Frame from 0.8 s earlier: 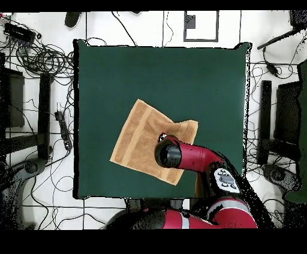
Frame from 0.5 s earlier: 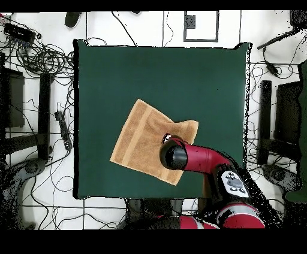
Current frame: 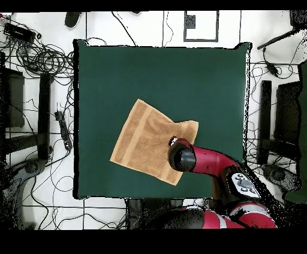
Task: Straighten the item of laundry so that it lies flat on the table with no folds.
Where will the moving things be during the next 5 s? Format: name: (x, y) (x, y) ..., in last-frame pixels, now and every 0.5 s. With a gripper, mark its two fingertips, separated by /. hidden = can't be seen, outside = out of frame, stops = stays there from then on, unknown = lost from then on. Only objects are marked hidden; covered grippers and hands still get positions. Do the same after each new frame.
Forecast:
gripper: (177, 140)/(185, 145) (177, 140)/(185, 144) (177, 140)/(185, 144) (177, 141)/(186, 144) (179, 152)/(187, 156) (179, 163)/(188, 167) (183, 156)/(192, 160) (185, 144)/(195, 148) (183, 125)/(193, 128) (183, 118)/(192, 122) (173, 119)/(182, 122)

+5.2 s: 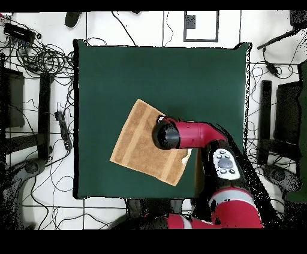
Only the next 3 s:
tan towel: (154, 143) (154, 142) (155, 140) (158, 130) (161, 122) (162, 118) (162, 118)
gripper: (166, 118)/(175, 121) (162, 114)/(171, 116) (164, 111)/(172, 113) (169, 100)/(178, 102) (179, 84)/(188, 86) (200, 98)/(208, 103) (215, 99)/(224, 105)

